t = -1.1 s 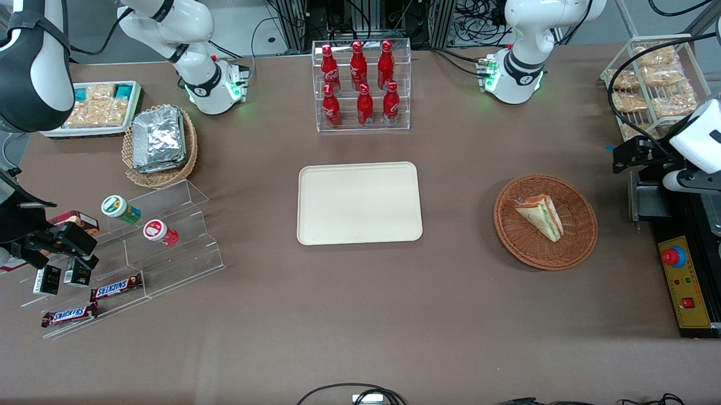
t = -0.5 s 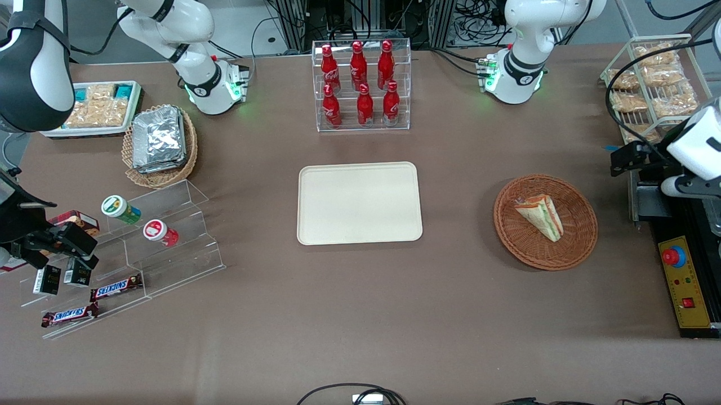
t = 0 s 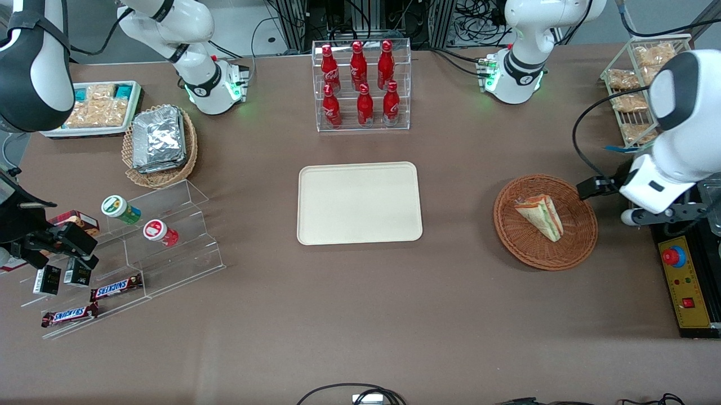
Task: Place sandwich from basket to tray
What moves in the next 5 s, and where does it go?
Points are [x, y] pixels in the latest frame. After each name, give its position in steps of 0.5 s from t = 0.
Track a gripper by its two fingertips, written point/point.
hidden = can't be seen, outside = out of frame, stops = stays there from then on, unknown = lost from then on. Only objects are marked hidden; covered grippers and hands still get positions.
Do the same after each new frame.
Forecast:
wrapped triangular sandwich: [542, 216] [542, 216] [542, 216] [542, 216] [542, 216] [542, 216] [544, 213] [540, 206] [487, 199] [454, 195] [428, 193]
gripper: [582, 197]/[622, 192] [556, 200]/[588, 187] [544, 205]/[569, 189] [534, 212]/[558, 196] [528, 217]/[550, 202] [531, 214]/[540, 207] [538, 209]/[544, 206] [535, 198]/[541, 196] [478, 188]/[485, 187] [442, 175]/[449, 176] [411, 170]/[417, 171]

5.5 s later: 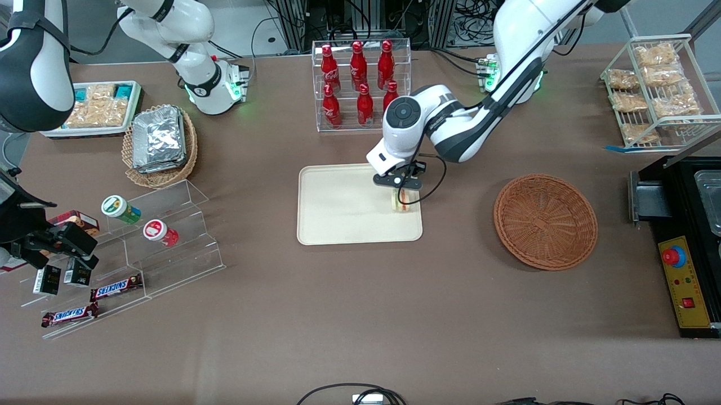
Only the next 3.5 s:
gripper: [397, 176]/[404, 177] [389, 180]/[395, 181] [383, 180]/[399, 183] [379, 195]/[409, 194] [414, 212]/[448, 204] [455, 221]/[491, 206] [509, 209]/[550, 196] [581, 172]/[628, 166]

